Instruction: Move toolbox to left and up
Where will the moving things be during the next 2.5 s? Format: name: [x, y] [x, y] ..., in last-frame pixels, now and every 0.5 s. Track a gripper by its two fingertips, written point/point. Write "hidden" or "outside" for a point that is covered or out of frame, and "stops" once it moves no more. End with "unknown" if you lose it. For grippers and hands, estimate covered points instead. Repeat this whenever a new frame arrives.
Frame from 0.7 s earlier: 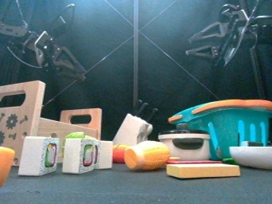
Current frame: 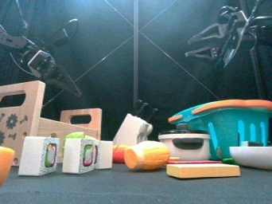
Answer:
wooden toolbox: [43, 129] [43, 129] [64, 129] [73, 129] [66, 129] [62, 130]
green toy vegetable: [81, 147] [81, 147] [117, 148] [140, 148] [143, 148] [143, 148]
wooden sushi piece: [102, 155] [102, 155] [106, 155] [109, 155] stops
left gripper: [79, 96]/[81, 94] [75, 114]/[78, 112] [76, 119]/[79, 117] [75, 122]/[78, 120] [69, 121]/[72, 119] [65, 122]/[68, 120]
right gripper: [188, 42]/[185, 55] [187, 44]/[185, 56] [189, 46]/[186, 59] stops

